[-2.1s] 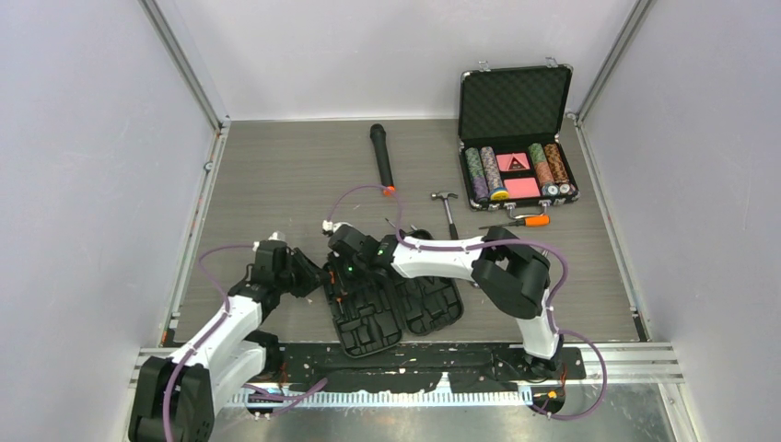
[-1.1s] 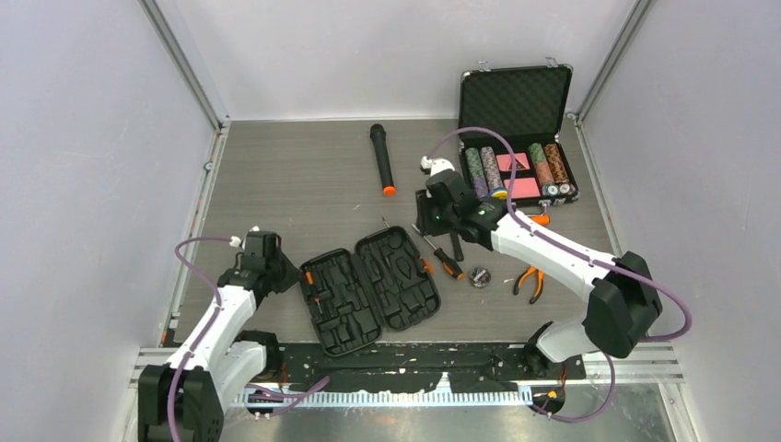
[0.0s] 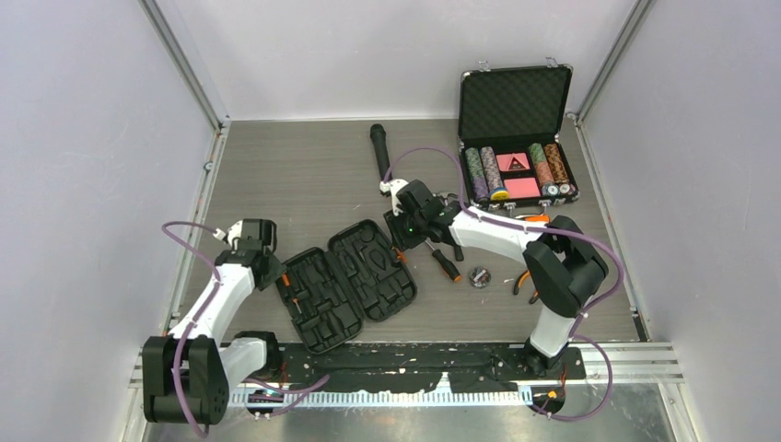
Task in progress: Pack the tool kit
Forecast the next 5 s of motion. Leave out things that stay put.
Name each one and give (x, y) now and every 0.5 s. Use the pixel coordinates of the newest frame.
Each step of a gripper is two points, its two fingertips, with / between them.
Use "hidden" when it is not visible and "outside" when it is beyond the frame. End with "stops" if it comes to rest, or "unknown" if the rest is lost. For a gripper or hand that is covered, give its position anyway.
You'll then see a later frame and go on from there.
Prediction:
black tool case: (347, 287) (359, 291) (367, 279) (369, 280) (369, 280) (366, 296) (372, 316) stops
small precision screwdriver: (292, 291) (304, 285) (312, 282) (312, 282) (314, 282) (311, 298) (316, 304) stops
small precision screwdriver: hidden hidden hidden hidden hidden (398, 241) (398, 241) (398, 241) (398, 241) (399, 232) (400, 217)
robot's left gripper: (270, 280)/(277, 274) (289, 268)/(298, 264) (297, 265)/(307, 261) (293, 253)/(313, 245) (297, 288)/(317, 280) (297, 289)/(317, 281) (303, 284)/(323, 278) (302, 273)/(322, 267) (300, 286)/(320, 279) (302, 265)/(325, 258) (347, 240)/(371, 248)
robot's right gripper: (392, 247)/(401, 242) (420, 280)/(428, 275) (416, 245)/(429, 238) (416, 257)/(434, 248) (408, 260)/(421, 254) (411, 275)/(420, 271) (424, 307)/(435, 304) (409, 242)/(428, 236) (395, 245)/(407, 239) (395, 217)/(397, 216) (401, 206)/(403, 206)

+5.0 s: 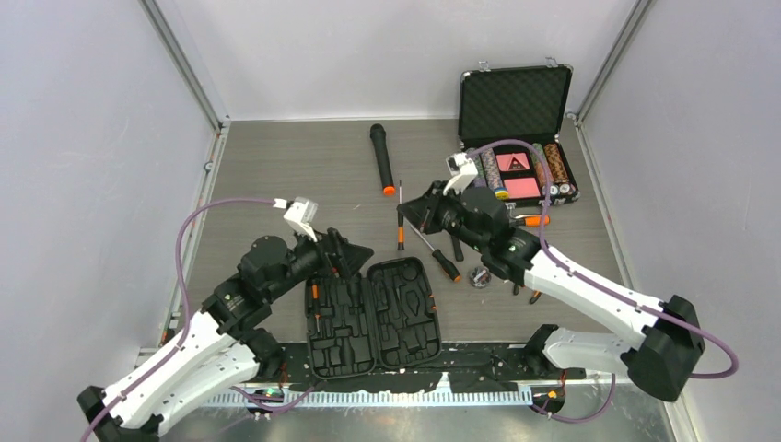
black tool case: (372, 317) (372, 317) (372, 317) (372, 317) (372, 317) (372, 317) (373, 315) (384, 281) (386, 271) stops
small precision screwdriver: (316, 304) (316, 304) (316, 304) (316, 304) (316, 304) (316, 304) (317, 301) (331, 267) (333, 258) stops
small precision screwdriver: (400, 216) (403, 214) (370, 205) (377, 224) (383, 240) (384, 246) (395, 278) hidden (370, 237) hidden (347, 271)
large black-handled screwdriver: (437, 253) (437, 253) (437, 253) (437, 253) (437, 253) (437, 253) (438, 252) (446, 240) hidden (449, 232) (449, 232)
robot's left gripper: (348, 240)/(372, 248) (384, 236)/(401, 243) (361, 224)/(362, 224) (344, 238)/(345, 239) (354, 251)/(355, 252) (350, 243)/(353, 252) (291, 253)/(327, 264) (301, 285)/(334, 280) (310, 284)/(329, 275) (329, 293)/(336, 288) (331, 297)/(339, 292)
robot's right gripper: (401, 207)/(403, 206) (403, 212)/(405, 212) (413, 215)/(435, 211) (409, 212)/(429, 185) (364, 248)/(370, 227) (365, 257)/(366, 253) (396, 288)/(399, 285) (417, 250)/(421, 249) (385, 235)/(389, 234) (353, 256)/(358, 255) (348, 261)/(354, 260)

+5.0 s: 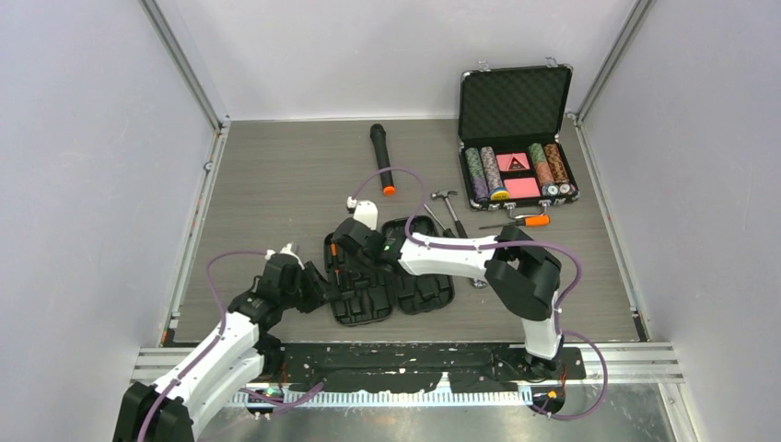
robot's left gripper: (331, 297)/(339, 292) (330, 295)/(338, 290) (331, 297)/(339, 291) (331, 296)/(338, 291) (329, 297)/(338, 291) (319, 292)/(338, 281) (314, 287)/(330, 279) (312, 290)/(328, 281) (312, 290)/(328, 282) (311, 277)/(338, 264) (317, 278)/(344, 266)
robot's right gripper: (348, 260)/(354, 260) (346, 260)/(358, 259) (346, 256)/(353, 255) (347, 250)/(350, 249) (346, 245)/(350, 245) (344, 247)/(350, 245) (347, 257)/(353, 255) (347, 262)/(350, 261) (347, 258)/(352, 257) (349, 242)/(355, 240) (344, 228)/(350, 226)

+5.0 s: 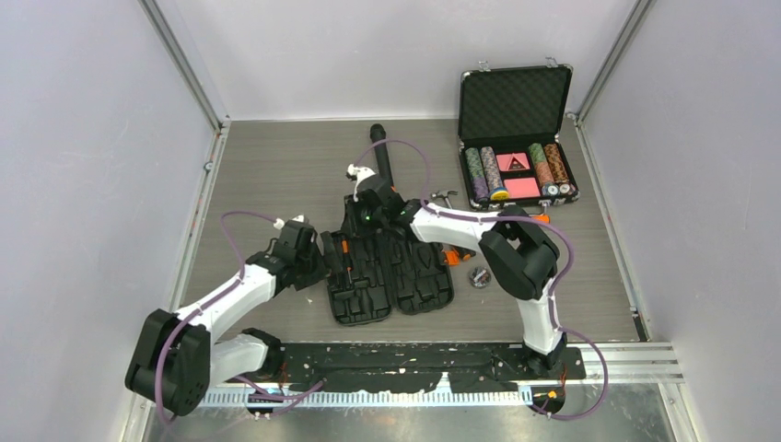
small precision screwdriver: (347, 259) (347, 259) (351, 254) (363, 234) (354, 252) stops
robot's left gripper: (317, 279)/(344, 266) (323, 273)/(346, 261) (331, 266)/(342, 260) (331, 265)/(341, 260) (329, 267)/(339, 261) (317, 267)/(330, 261) (328, 254)/(337, 250) (347, 252)/(353, 249) (352, 254)/(358, 253) stops
robot's right gripper: (343, 230)/(349, 228) (340, 238)/(344, 236) (343, 239)/(345, 239) (347, 242)/(347, 241) (349, 241)/(350, 241) (352, 238)/(353, 239) (351, 215)/(353, 214) (362, 216)/(365, 215) (360, 224)/(363, 224) (358, 231)/(361, 231) (353, 228)/(358, 227)

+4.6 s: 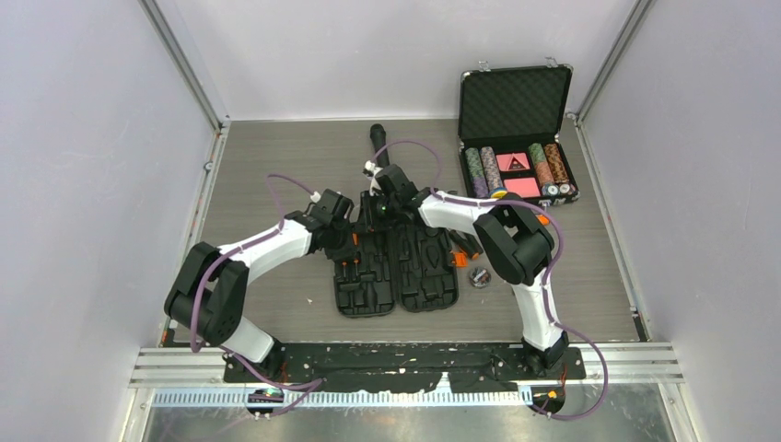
black tool case: (395, 266) (395, 266) (395, 266) (395, 266) (396, 272) (397, 284) (397, 287) (397, 287) (397, 287) (386, 284) (367, 283)
small precision screwdriver: (344, 254) (344, 254) (344, 254) (344, 254) (344, 259) (344, 270) (344, 272) (344, 272) (344, 272) (334, 273) (314, 279)
small precision screwdriver: (356, 253) (356, 253) (356, 253) (356, 253) (356, 258) (356, 270) (356, 272) (356, 272) (356, 272) (346, 272) (326, 276)
robot's left gripper: (354, 256)/(357, 255) (355, 256)/(357, 255) (355, 256)/(357, 256) (355, 257)/(357, 256) (355, 259)/(357, 259) (354, 275)/(356, 275) (357, 278)/(358, 278) (357, 279)/(358, 278) (351, 278)/(359, 276) (340, 277)/(349, 273) (309, 280)/(336, 271)
robot's right gripper: (356, 231)/(360, 231) (354, 228)/(358, 227) (354, 228)/(358, 228) (355, 230)/(359, 229) (356, 232)/(360, 231) (357, 250)/(361, 248) (356, 250)/(360, 249) (357, 251)/(360, 250) (364, 239)/(381, 235) (446, 235)/(466, 230) (454, 248)/(472, 240)

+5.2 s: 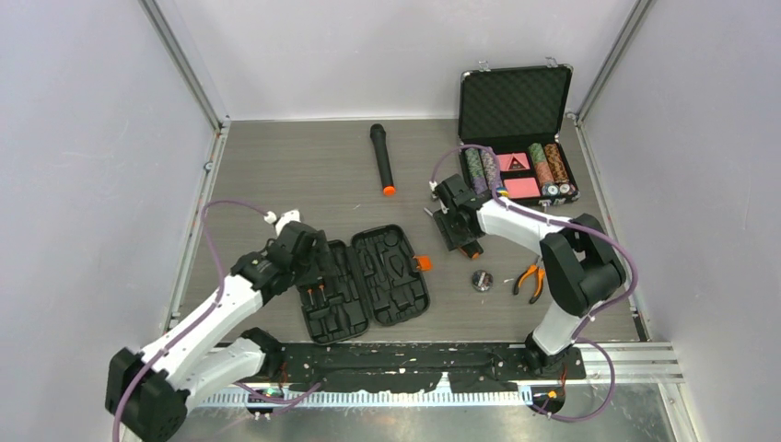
large black-handled screwdriver: (451, 233) (450, 233) hidden hidden hidden (412, 277) (412, 277) (412, 277) hidden (362, 267) (350, 287)
robot's left gripper: (301, 274)/(331, 265) (278, 280)/(311, 268) (296, 287)/(323, 274) (303, 294)/(328, 280) (301, 283)/(331, 274) (345, 243)/(376, 262) (399, 246)/(408, 273) (411, 262)/(414, 283) (416, 264)/(417, 271) (386, 241)/(392, 245) (344, 280)/(351, 279)
robot's right gripper: (453, 247)/(468, 240) (450, 247)/(458, 243) (416, 249)/(426, 244) (375, 280)/(379, 278) (407, 257)/(434, 257) (459, 238)/(489, 239) (492, 243)/(525, 244) (496, 246)/(530, 248) (498, 249)/(532, 250) (492, 249)/(526, 250) (478, 251)/(511, 249)

